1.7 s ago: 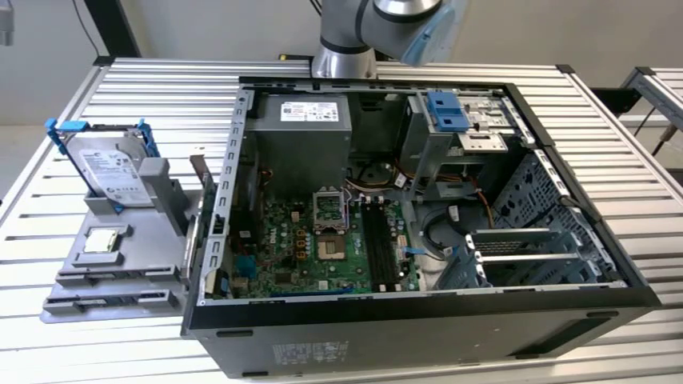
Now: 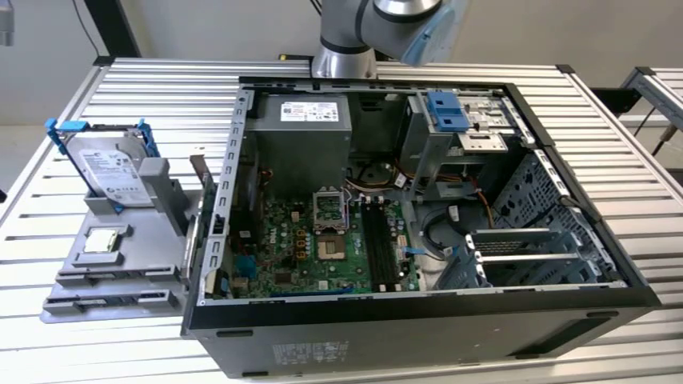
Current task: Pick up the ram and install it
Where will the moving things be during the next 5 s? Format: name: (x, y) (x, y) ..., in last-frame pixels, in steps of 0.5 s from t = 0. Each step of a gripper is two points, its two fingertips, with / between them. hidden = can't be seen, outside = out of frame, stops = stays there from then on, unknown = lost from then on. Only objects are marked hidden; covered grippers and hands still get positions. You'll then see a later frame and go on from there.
black robot gripper: (5, 198)/(0, 241) (10, 198)/(0, 241) (14, 197)/(0, 240) (18, 197)/(0, 240) (23, 196)/(0, 239) (27, 199)/(2, 242) (31, 203)/(7, 247) (35, 208)/(11, 252) (38, 212)/(15, 256) (43, 217)/(20, 261) (49, 222)/(27, 266)

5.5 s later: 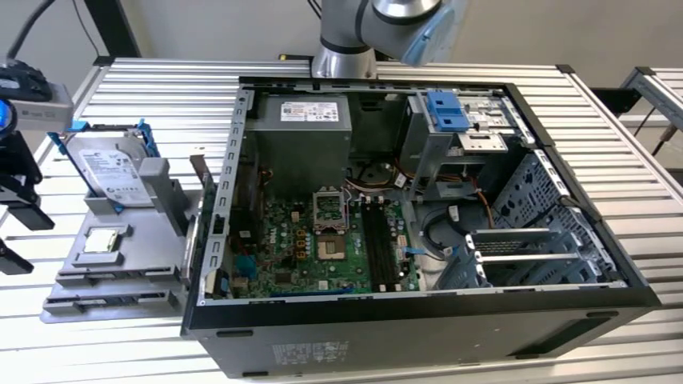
black robot gripper: (52, 226)/(32, 270) (56, 229)/(35, 273) (60, 233)/(40, 276) (64, 237)/(46, 280) (68, 240)/(50, 283) (70, 242)/(53, 285) (72, 244)/(55, 286) (73, 246)/(57, 288) (76, 249)/(60, 290) (80, 253)/(65, 293) (84, 256)/(70, 296)

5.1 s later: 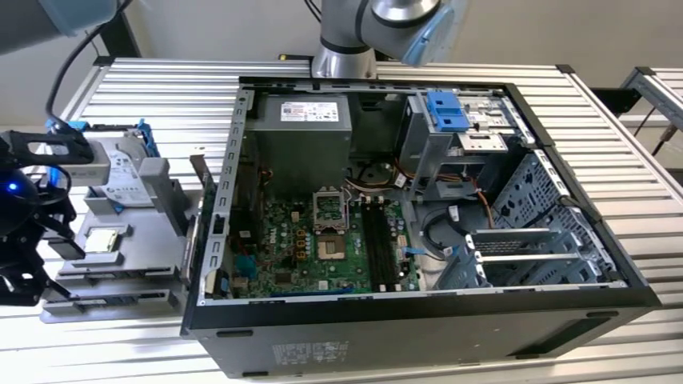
black robot gripper: (84, 257)/(70, 297) (88, 260)/(74, 299) (91, 264)/(78, 302) (94, 268)/(82, 306) (98, 272)/(85, 310) (101, 276)/(88, 314) (105, 281)/(92, 318) (105, 284)/(95, 315) (106, 288)/(97, 312) (106, 292)/(100, 309) (107, 296)/(103, 307)

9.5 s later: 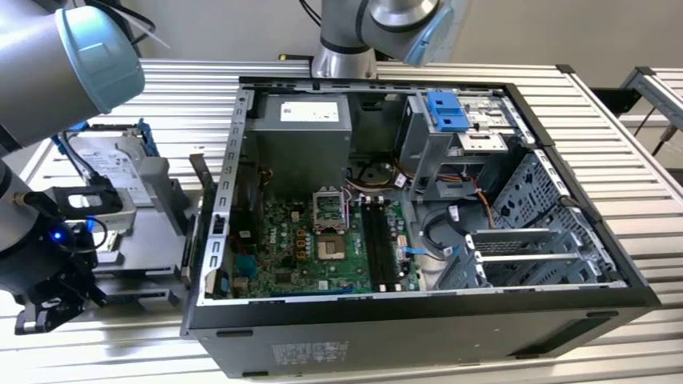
RAM stick: (109, 303) (107, 300) (104, 296) (101, 293) (98, 290) (96, 287) (93, 285) (92, 283) (90, 281) (87, 278) (85, 276)
black robot gripper: (107, 299)/(106, 303) (104, 297)/(102, 301) (100, 293)/(99, 298) (96, 291)/(95, 295) (93, 288)/(92, 292) (90, 285)/(89, 290) (88, 283)/(86, 288) (85, 281)/(84, 286) (82, 279)/(81, 284) (79, 276)/(78, 282) (76, 274)/(75, 279)

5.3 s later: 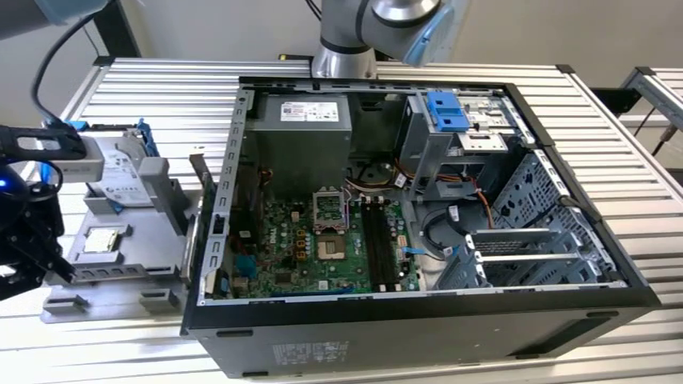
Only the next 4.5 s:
RAM stick: (83, 274) (80, 270) (77, 266) (73, 262) (69, 258) (65, 254) (61, 250) (58, 245) (55, 240) (52, 236)
black robot gripper: (74, 272)/(73, 277) (69, 268)/(68, 273) (65, 264)/(64, 269) (61, 260)/(60, 265) (57, 256)/(55, 262) (52, 252)/(50, 258) (47, 248)/(45, 254) (42, 243)/(40, 249) (36, 238)/(34, 244) (31, 234)/(29, 240)

